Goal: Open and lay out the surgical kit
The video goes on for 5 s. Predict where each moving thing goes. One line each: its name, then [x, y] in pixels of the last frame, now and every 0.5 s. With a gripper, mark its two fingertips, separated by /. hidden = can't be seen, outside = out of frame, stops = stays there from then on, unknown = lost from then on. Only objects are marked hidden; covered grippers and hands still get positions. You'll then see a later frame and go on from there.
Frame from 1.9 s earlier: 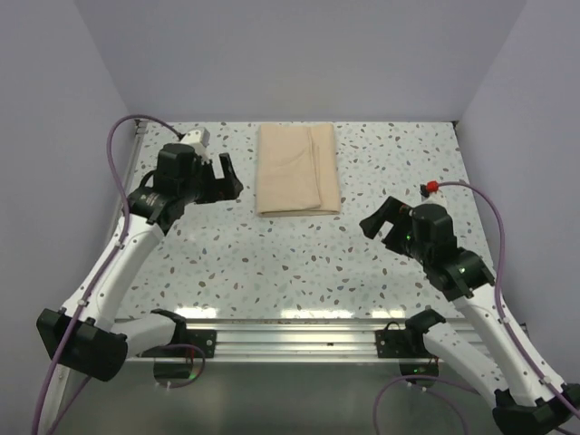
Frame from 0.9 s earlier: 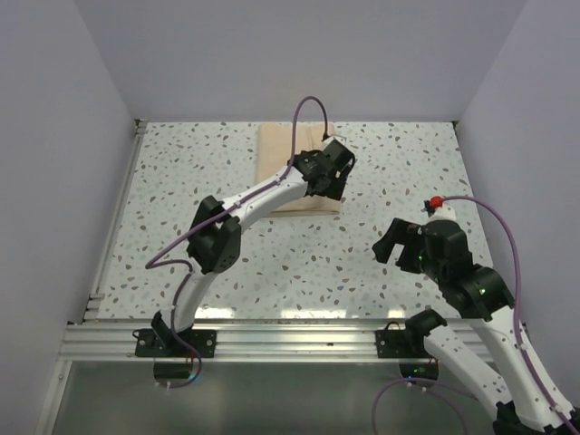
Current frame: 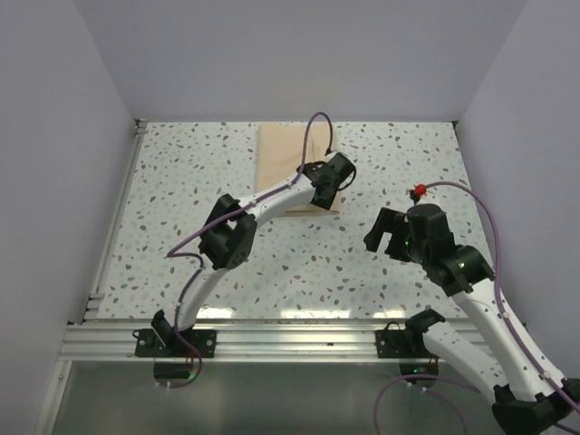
beige cloth wrap: [298, 169] [298, 169] [291, 169] [274, 175] [273, 175] [270, 175] [271, 177] [290, 179] stops
robot's left gripper: [305, 196]/[320, 203] [311, 197]/[311, 197] [231, 155]/[231, 155] [184, 213]/[214, 207] [182, 211]/[207, 206] [185, 209]/[197, 207] [182, 207]/[182, 207] [174, 207]/[174, 207] [160, 208]/[190, 201] [160, 208]/[190, 200] [158, 226]/[188, 219]
robot's right gripper: [366, 238]/[397, 245] [359, 232]/[389, 241] [338, 192]/[368, 198] [288, 178]/[315, 180] [286, 196]/[310, 195] [303, 203]/[303, 203] [322, 179]/[322, 179] [378, 203]/[398, 207] [388, 176]/[415, 184] [371, 142]/[391, 150] [370, 150]/[387, 156]

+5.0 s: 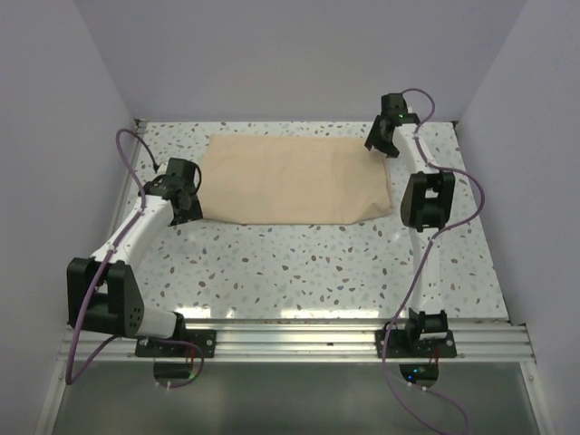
beige cloth wrap: [294, 179] [294, 179] [294, 180] [293, 181] [291, 188] [293, 214] [290, 233] [290, 234] [290, 234] [290, 234] [288, 221]
robot's left gripper: [158, 226]/[188, 219] [158, 227]/[188, 220] [160, 227]/[189, 221] [159, 212]/[189, 205] [157, 180]/[188, 171] [162, 171]/[192, 160] [163, 179]/[192, 168] [184, 178]/[211, 172] [191, 165]/[216, 160] [199, 168]/[218, 164] [211, 162]/[211, 162]
robot's right gripper: [371, 150]/[387, 156] [374, 155]/[380, 158] [378, 159]/[378, 159] [357, 153]/[357, 153] [342, 225]/[342, 225] [379, 284]/[380, 284] [370, 259]/[403, 263] [363, 209]/[390, 219] [378, 182]/[400, 193] [382, 191]/[396, 197] [380, 182]/[380, 182]

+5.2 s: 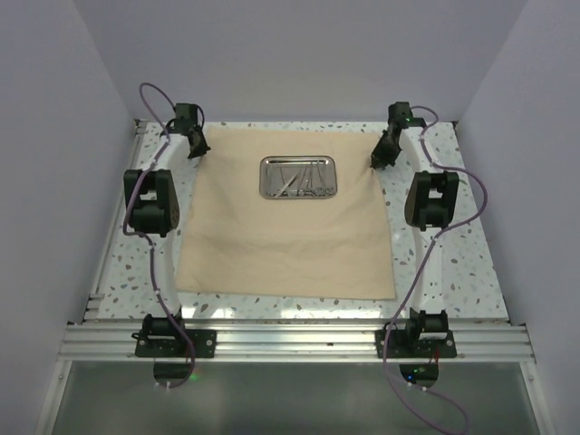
robot's left gripper: [202, 154]/[202, 154] [178, 159]/[203, 150] [232, 174]/[233, 174] [261, 212]/[261, 212] [255, 238]/[255, 238] [235, 251]/[235, 251] [225, 264]/[227, 264] [244, 186]/[264, 183] [266, 162]/[283, 160] [259, 158]/[273, 156] [256, 165]/[267, 164]
robot's right gripper: [373, 167]/[373, 168] [363, 168]/[386, 181] [345, 181]/[345, 181] [311, 231]/[311, 231] [323, 248]/[323, 248] [342, 249]/[342, 249] [351, 223]/[352, 223] [340, 210]/[370, 215] [355, 216]/[388, 220] [356, 221]/[388, 225] [355, 224]/[388, 227]

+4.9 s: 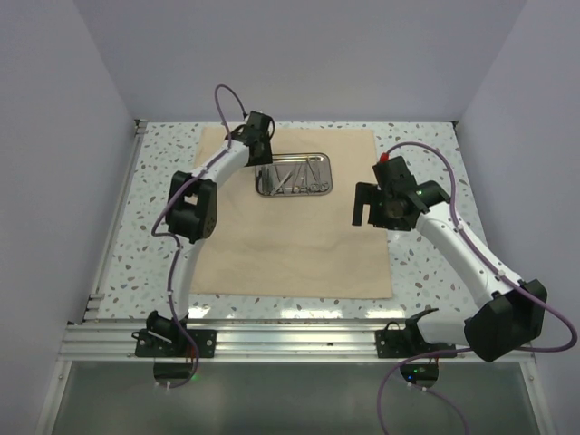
steel scalpel handle: [265, 177] [265, 177] [265, 177] [265, 177] [265, 177] [265, 177] [265, 177] [265, 177] [264, 175] [261, 177] [240, 222]
robot's left gripper: [255, 164]/[267, 162] [258, 161]/[267, 160] [263, 158]/[272, 158] [260, 162]/[269, 162] [260, 162]/[267, 161] [261, 163]/[268, 162] [264, 166]/[269, 165] [265, 166]/[266, 166] [266, 167]/[266, 167] [263, 152]/[263, 152] [237, 217]/[237, 217]
robot's right gripper: [356, 223]/[388, 226] [355, 225]/[387, 229] [355, 226]/[387, 229] [356, 231]/[387, 233] [356, 232]/[387, 235] [358, 234]/[389, 237] [358, 237]/[389, 240] [359, 238]/[390, 241] [360, 236]/[390, 240] [358, 237]/[388, 241] [355, 239]/[384, 243]

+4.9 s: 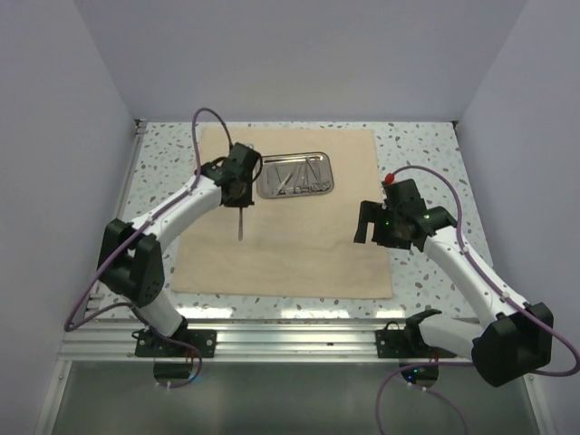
steel scalpel handle: [241, 218] [233, 242] [231, 253] stops
steel scalpel handle: [277, 177] [277, 177] [277, 177] [277, 177] [277, 177] hidden hidden hidden [275, 176] [265, 182] [245, 204]
robot's left gripper: [242, 204]/[242, 204] [228, 239]/[228, 239] [233, 241]/[233, 241] [227, 237]/[237, 238] [253, 182]/[263, 183] [268, 180]/[276, 181] [268, 184]/[274, 184] [273, 184]/[273, 184] [277, 176]/[277, 176] [270, 179]/[270, 179] [243, 203]/[243, 203]
robot's right gripper: [356, 239]/[385, 244] [354, 242]/[382, 246] [357, 248]/[385, 253] [357, 248]/[385, 253] [360, 250]/[388, 255] [363, 252]/[393, 258] [362, 254]/[392, 260] [362, 255]/[392, 260] [362, 255]/[392, 260] [362, 251]/[391, 257] [358, 248]/[387, 254]

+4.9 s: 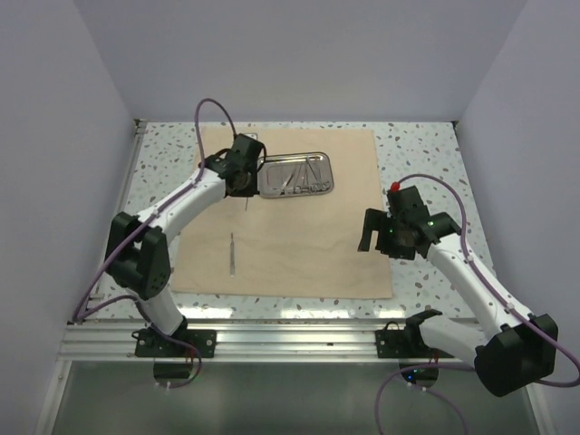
steel scalpel handle: [247, 197] [234, 236] [224, 262] stops
robot's left gripper: [249, 194]/[249, 194] [227, 249]/[227, 249] [220, 260]/[229, 259] [242, 208]/[252, 208] [272, 178]/[281, 179] [265, 168]/[274, 168] [271, 165]/[280, 165] [273, 162]/[282, 162] [275, 163]/[284, 163] [276, 163]/[280, 163] [279, 164]/[279, 164]

